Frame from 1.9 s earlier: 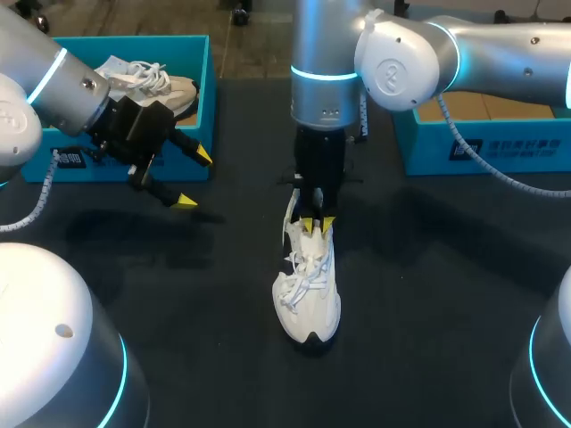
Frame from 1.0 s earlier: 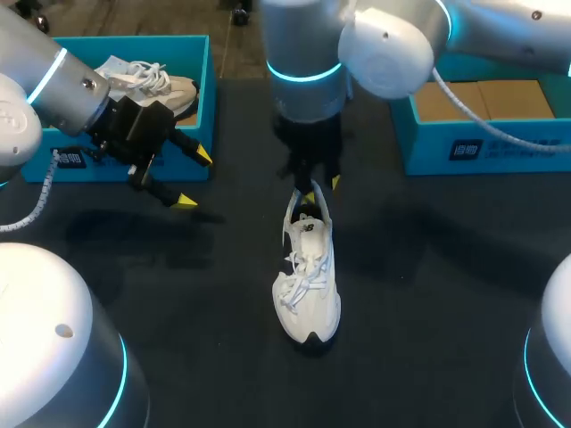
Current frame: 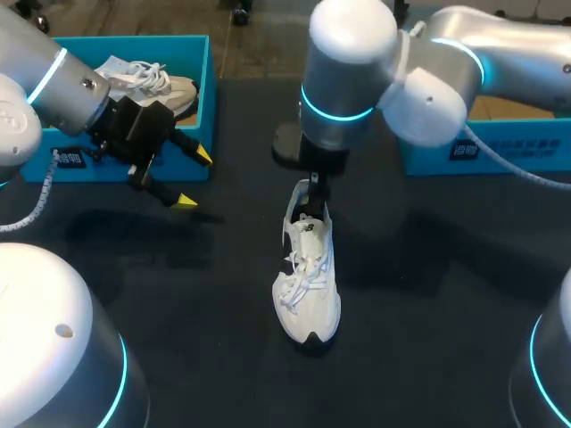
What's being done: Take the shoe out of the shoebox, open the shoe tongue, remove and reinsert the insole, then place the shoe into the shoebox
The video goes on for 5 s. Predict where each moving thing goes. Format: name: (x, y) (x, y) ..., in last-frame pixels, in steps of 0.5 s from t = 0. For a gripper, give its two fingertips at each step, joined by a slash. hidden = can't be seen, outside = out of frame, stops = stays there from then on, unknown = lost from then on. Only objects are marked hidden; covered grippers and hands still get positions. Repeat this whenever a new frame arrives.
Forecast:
white sneaker with black patches: (307, 267) (307, 267) (307, 265) (307, 262) (331, 225) (356, 199) (361, 194) (373, 182) (416, 155) (464, 132) (518, 112)
robot's right gripper: (315, 210)/(321, 175) (308, 212)/(310, 179) (311, 207)/(312, 195) (310, 202)/(311, 196) (315, 167)/(315, 161) (334, 135)/(333, 128) (333, 132)/(332, 126) (344, 127)/(343, 121) (387, 96)/(385, 90) (437, 82)/(436, 76) (490, 66)/(488, 61)

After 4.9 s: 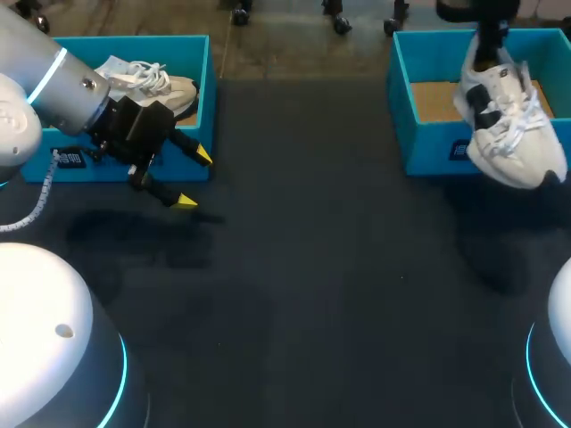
white sneaker with black patches: (509, 117) (553, 91) (567, 78) (567, 78) (567, 92) (553, 88) (532, 77) (522, 69) (514, 64) (510, 67) (506, 80)
robot's right gripper: (480, 69)/(479, 63) (530, 47)/(528, 41) (558, 41)/(557, 35) (558, 41)/(557, 36) outside outside outside outside outside outside outside

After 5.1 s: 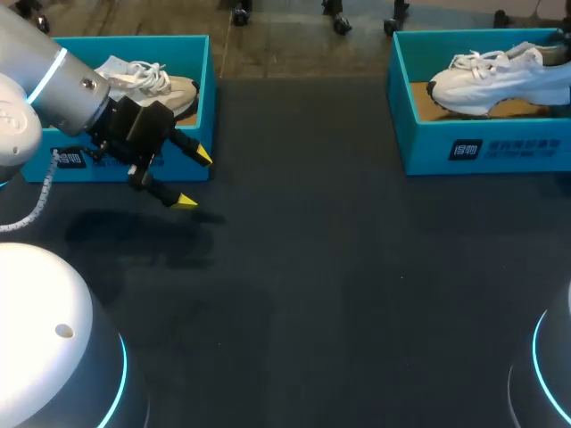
white sneaker with black patches: (505, 83) (501, 98) (500, 107) (499, 116) (499, 122) stops
robot's left gripper: (207, 167)/(194, 204) (207, 167)/(194, 204) (207, 167)/(194, 204) (207, 167)/(194, 204) (207, 167)/(194, 204) (207, 167)/(194, 204) (207, 167)/(194, 204) (207, 167)/(194, 204) (207, 166)/(194, 204) (189, 144)/(164, 182) (173, 128)/(136, 159)
robot's right gripper: outside (567, 92)/outside (566, 104)/outside (565, 118)/outside (566, 128)/outside (561, 131)/outside (556, 125)/outside (555, 108)/outside (546, 88)/outside (535, 90)/outside (534, 93)/outside

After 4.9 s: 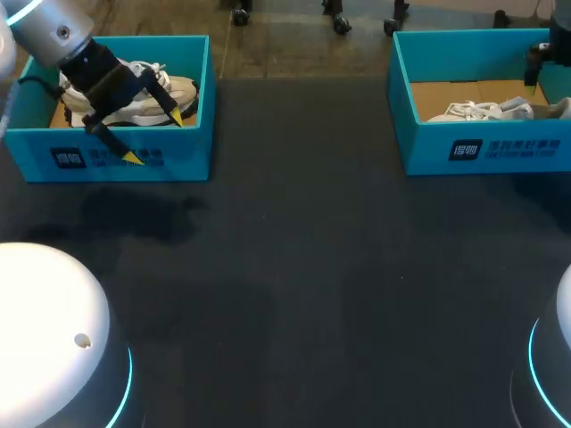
robot's left gripper: (177, 128)/(142, 161) (162, 118)/(120, 143) (165, 117)/(120, 138) (154, 109)/(109, 123) (130, 104)/(86, 111) (103, 82)/(61, 85) (81, 80)/(38, 78) (83, 76)/(41, 74) (85, 72)/(43, 69) (76, 72)/(40, 70) (74, 77)/(51, 76)

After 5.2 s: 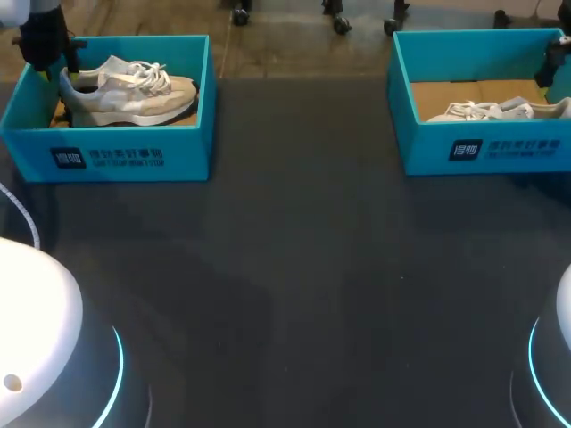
white and beige sneaker: (128, 95) (128, 95) (128, 95) (125, 93) (118, 72) (100, 36) (90, 13) (96, 12) (114, 25) (131, 49) (156, 76)
robot's left gripper: (72, 80)/(51, 79) (71, 90)/(51, 89) (74, 97)/(55, 96) (69, 98)/(62, 97) (59, 77)/(52, 76) (36, 43)/(28, 42) (23, 22)/(15, 21) (29, 21)/(21, 21) (43, 34)/(34, 33) (54, 56)/(45, 55) (70, 80)/(61, 79)

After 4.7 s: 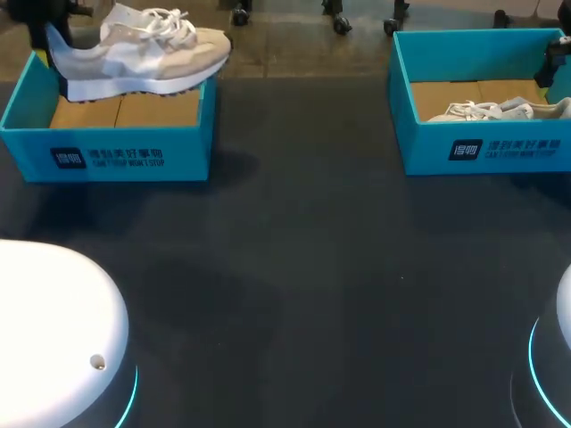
white and beige sneaker: (138, 58) (168, 89) (198, 119) (228, 150) (263, 187) (289, 213) (312, 235) (322, 254) (331, 274) (336, 285) (336, 285)
robot's left gripper: (60, 65)/(51, 65) (79, 92)/(69, 91) (108, 119)/(98, 117) (137, 148)/(128, 146) (169, 182)/(159, 180) (202, 205)/(192, 203) (226, 230)/(217, 228) (242, 261)/(233, 259) (253, 273)/(244, 271) (259, 282)/(244, 280) (275, 274)/(228, 269)

